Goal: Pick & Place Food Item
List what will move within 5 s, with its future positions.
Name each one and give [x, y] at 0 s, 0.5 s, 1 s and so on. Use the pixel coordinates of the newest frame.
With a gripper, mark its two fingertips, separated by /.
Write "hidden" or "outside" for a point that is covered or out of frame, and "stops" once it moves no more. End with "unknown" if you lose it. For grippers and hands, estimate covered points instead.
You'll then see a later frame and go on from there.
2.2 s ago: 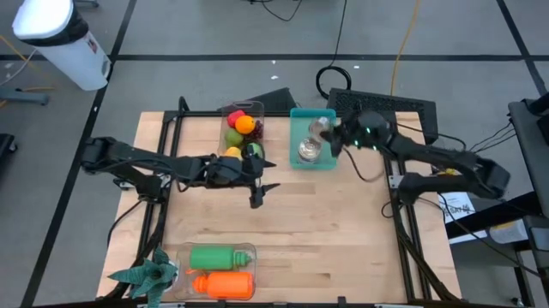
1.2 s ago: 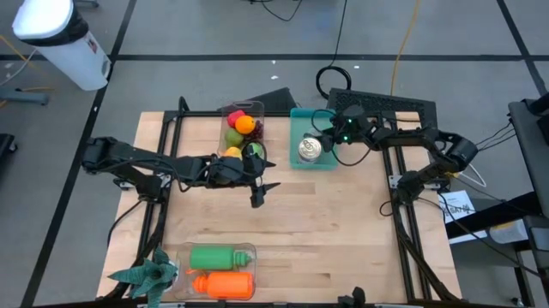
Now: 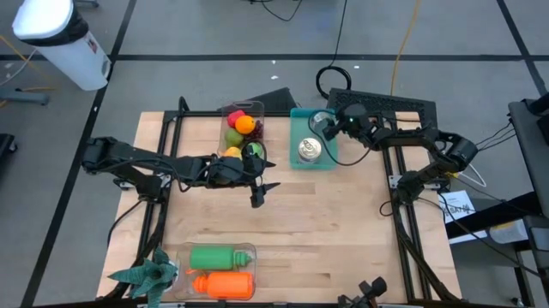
robot's left gripper: [276, 165]/[281, 181] [274, 164]/[278, 181] [272, 166]/[276, 182] [249, 156]/[253, 173] [212, 157]/[215, 174] [211, 161]/[215, 175] [215, 169]/[215, 185] [217, 178]/[215, 194] stops
robot's right gripper: [326, 119]/[335, 113] [321, 120]/[329, 114] [310, 127]/[316, 120] [319, 121]/[325, 115] [349, 137]/[355, 130] [359, 154]/[362, 144] [352, 170]/[352, 159] [346, 185]/[345, 173] [345, 189]/[344, 176] [344, 194]/[342, 181] [343, 194]/[342, 181]

